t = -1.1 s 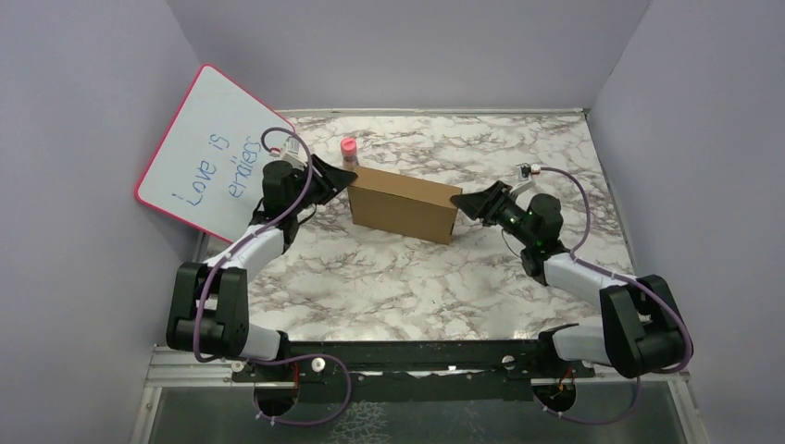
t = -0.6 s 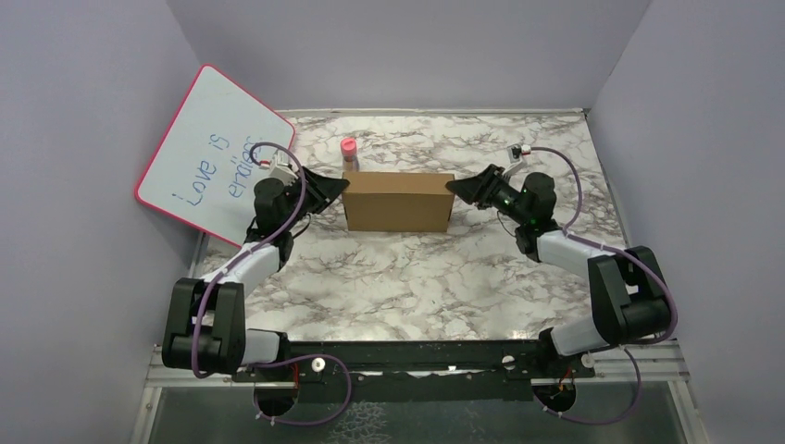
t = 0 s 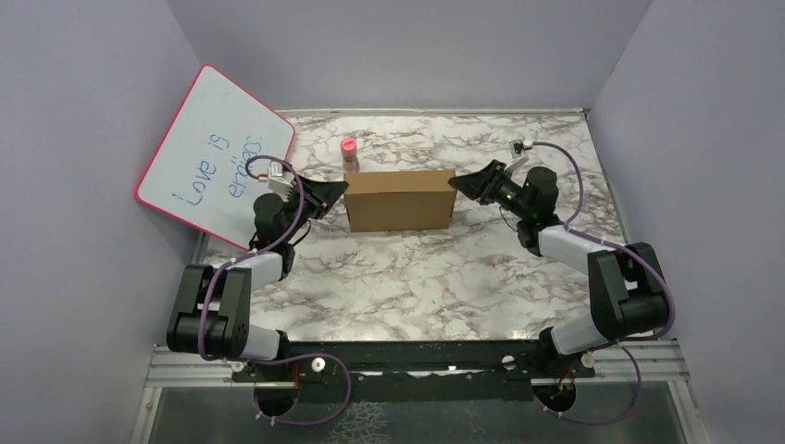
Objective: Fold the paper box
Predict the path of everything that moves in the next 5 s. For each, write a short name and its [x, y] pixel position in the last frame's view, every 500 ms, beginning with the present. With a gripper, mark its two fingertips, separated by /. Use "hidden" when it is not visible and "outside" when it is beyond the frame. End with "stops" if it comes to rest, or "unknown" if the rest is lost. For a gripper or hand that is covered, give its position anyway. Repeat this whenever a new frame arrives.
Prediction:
brown cardboard box: [400, 200] [401, 200] [401, 201] [404, 201] [406, 201] [407, 201] [407, 201] [407, 201] [408, 203] [412, 203] [419, 200]
robot's left gripper: [345, 189]/[348, 185] [346, 189]/[348, 185] [346, 190]/[349, 186] [347, 189]/[350, 185] [348, 187]/[354, 179] [318, 168]/[344, 160] [289, 186]/[325, 184] [269, 193]/[309, 192] stops
robot's right gripper: [451, 182]/[455, 183] [450, 181]/[456, 184] [453, 184]/[457, 186] [455, 185]/[459, 185] [450, 171]/[467, 168] [446, 156]/[461, 137] [409, 184]/[417, 151] [398, 195]/[402, 161] [396, 205]/[398, 183] [409, 216]/[411, 191] [409, 216]/[411, 197]

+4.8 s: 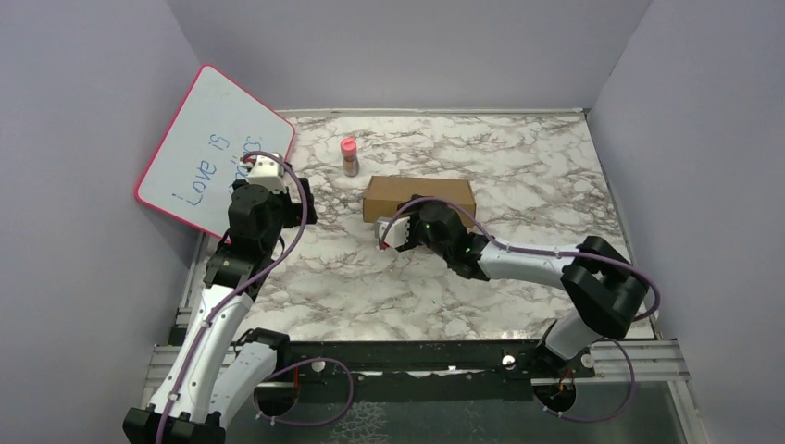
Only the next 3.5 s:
robot's left gripper: [271, 195]/[311, 195] [268, 196]/[308, 195] [268, 196]/[309, 195] [270, 197]/[310, 196] [261, 199]/[302, 197] [236, 217]/[277, 207] [227, 219]/[269, 208] [214, 224]/[255, 212]
robot's right gripper: [411, 218]/[413, 196] [410, 219]/[413, 196] [411, 236]/[415, 204] [412, 247]/[425, 214] [455, 185]/[489, 179] [523, 180]/[560, 193] [550, 197]/[586, 214] [542, 198]/[578, 212]

